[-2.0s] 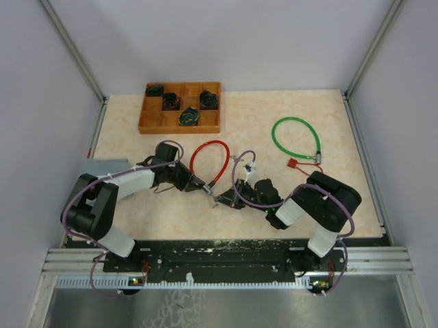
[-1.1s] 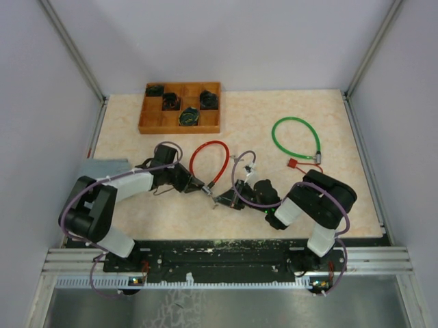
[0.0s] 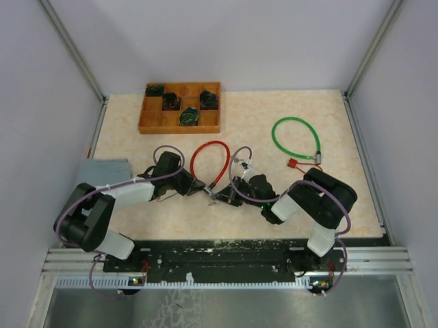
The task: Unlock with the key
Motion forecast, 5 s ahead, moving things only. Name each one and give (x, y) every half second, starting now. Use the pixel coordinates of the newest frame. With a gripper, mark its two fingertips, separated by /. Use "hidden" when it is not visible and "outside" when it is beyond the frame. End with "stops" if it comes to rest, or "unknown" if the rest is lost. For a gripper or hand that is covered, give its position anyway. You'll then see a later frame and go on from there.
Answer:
red cable lock: (210, 165) (209, 162) (208, 162) (207, 162) (210, 160) (211, 156) (202, 155) (195, 156) (196, 157) (197, 160) (199, 163)
small silver keys: (214, 200) (216, 191) (214, 190) (213, 190) (211, 189) (208, 188) (202, 188) (197, 187) stops
robot's left gripper: (203, 188)/(205, 185) (204, 195)/(211, 183) (200, 189)/(206, 177) (205, 184)/(208, 176) (207, 180)/(208, 177) (205, 173)/(206, 171) (196, 168)/(198, 166) (190, 172)/(192, 170) stops
robot's right gripper: (213, 195)/(213, 195) (214, 188)/(214, 188) (213, 186)/(213, 186) (212, 185)/(212, 186) (211, 187)/(211, 187) (214, 176)/(218, 173) (209, 193)/(212, 184) (203, 190)/(204, 184) (195, 188)/(196, 182) stops

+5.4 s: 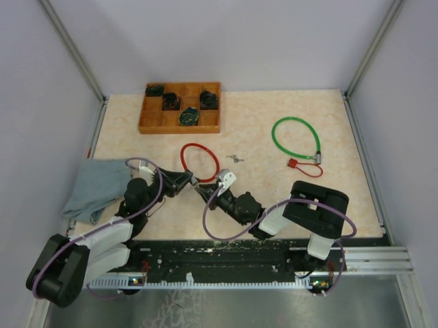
red cable lock: (200, 164) (200, 166) (200, 169) (196, 167) (193, 163) (195, 159) (196, 157) (197, 156) (197, 155) (195, 151) (188, 149)
robot's left gripper: (191, 176)/(192, 173) (194, 182)/(198, 175) (197, 181)/(198, 178) (194, 177)/(195, 174) (195, 170)/(196, 169) (196, 169)/(197, 169) (196, 169)/(197, 169) (197, 169)/(198, 169) (197, 168)/(197, 168) (195, 168)/(196, 168) (192, 171)/(193, 171)
robot's right gripper: (196, 186)/(197, 185) (198, 191)/(198, 190) (200, 193)/(200, 192) (196, 195)/(202, 189) (203, 188)/(208, 184) (199, 193)/(202, 190) (204, 191)/(207, 187) (199, 188)/(201, 184) (197, 190)/(198, 189) stops

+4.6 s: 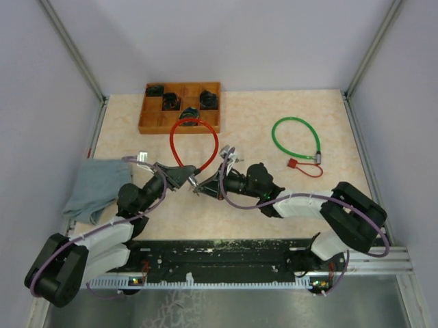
red cable lock: (194, 150) (187, 149) (182, 149) (179, 149) (176, 148) (181, 147) (188, 147) (187, 149) (184, 152) (167, 141) (180, 146)
small silver keys: (197, 190) (199, 191) (200, 192) (199, 190) (197, 187) (196, 188) (196, 189) (197, 190) (198, 191) (182, 177) (183, 180)
robot's left gripper: (194, 167)/(195, 167) (192, 171)/(193, 171) (192, 171)/(192, 172) (187, 166)/(187, 167) (188, 166)/(188, 167) (189, 165)/(190, 167) (190, 166)/(190, 168) (190, 165)/(190, 166) (188, 167)/(189, 168) (170, 153)/(171, 153) (177, 156)/(178, 156)
robot's right gripper: (196, 187)/(196, 186) (198, 191)/(198, 190) (201, 191)/(201, 190) (203, 200)/(203, 193) (199, 190)/(201, 182) (195, 188)/(195, 183) (193, 188)/(193, 188) (196, 191)/(196, 190) (199, 192)/(199, 191) (207, 201)/(207, 201) (201, 185)/(205, 177)

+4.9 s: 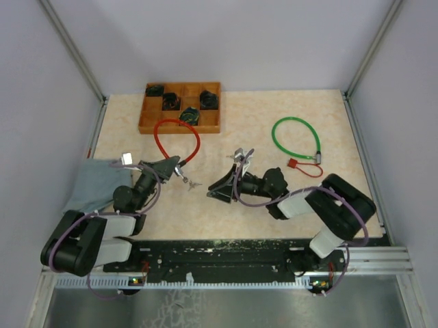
red cable lock: (177, 145) (189, 148) (193, 157) (197, 159) (202, 162) (203, 162) (199, 161) (192, 159) (181, 159) (176, 159) (176, 160)
small silver keys: (185, 179) (177, 184) (176, 187) (181, 187) (186, 189) (188, 189) (191, 191) (194, 191) (203, 197) (212, 203) (224, 201)
robot's left gripper: (176, 156)/(178, 156) (177, 155)/(178, 155) (178, 158)/(179, 157) (181, 163)/(183, 160) (184, 167)/(186, 165) (186, 169)/(188, 167) (185, 168)/(187, 166) (182, 171)/(184, 169) (183, 175)/(184, 172) (173, 173)/(174, 170) (169, 175)/(170, 172)
robot's right gripper: (206, 193)/(208, 188) (191, 185)/(198, 174) (188, 186)/(197, 176) (189, 188)/(198, 180) (182, 188)/(191, 183) (183, 190)/(190, 187) (184, 191)/(188, 190) (191, 193)/(194, 192) (198, 192)/(200, 190) (208, 205)/(211, 203) (226, 197)/(229, 195)

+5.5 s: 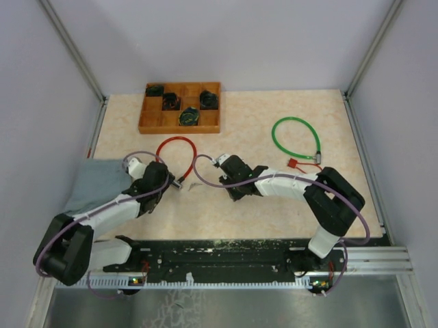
green cable lock: (296, 139) (296, 139) (296, 139) (296, 139) (294, 139) (279, 139) (247, 141) (212, 146) (190, 149) (185, 148) (189, 148)
robot's left gripper: (159, 184)/(169, 173) (146, 180)/(163, 168) (149, 180)/(168, 170) (152, 178)/(172, 169) (154, 177)/(174, 170) (162, 177)/(181, 171) (180, 176)/(196, 173) (197, 182)/(208, 177) (203, 179)/(211, 175) (200, 179)/(207, 175) (191, 176)/(203, 174)
robot's right gripper: (232, 196)/(235, 193) (238, 196)/(248, 189) (285, 149)/(299, 149) (310, 146)/(320, 148) (312, 151)/(317, 152) (306, 154)/(306, 154) (269, 152)/(270, 153) (232, 160)/(233, 160) (215, 162)/(216, 162) (212, 160)/(213, 160) (215, 158)/(216, 158)

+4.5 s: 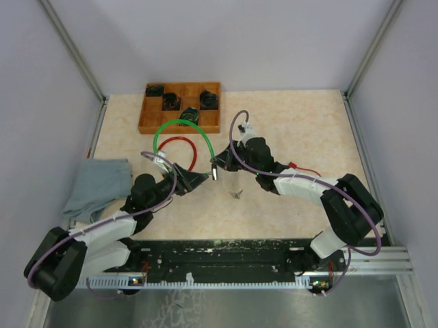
green cable lock: (185, 148) (189, 147) (200, 157) (195, 165) (186, 167) (176, 170) (163, 173) (156, 174) (155, 174) (160, 174) (169, 175)
robot's left gripper: (200, 179)/(207, 176) (191, 176)/(203, 173) (183, 179)/(198, 177) (207, 178)/(217, 176) (215, 176)/(220, 174) (213, 175)/(215, 174) (198, 174)/(200, 172) (188, 172)/(190, 170) (187, 172)/(189, 170) (188, 172)/(190, 170) (193, 179)/(195, 177)
robot's right gripper: (212, 160)/(213, 160) (215, 158)/(216, 158) (225, 162)/(226, 162) (219, 167)/(220, 167) (210, 166)/(211, 166) (207, 168)/(209, 168) (220, 174)/(227, 170) (233, 194)/(238, 190) (233, 196)/(236, 192) (228, 189)/(229, 188) (234, 194)/(238, 190)

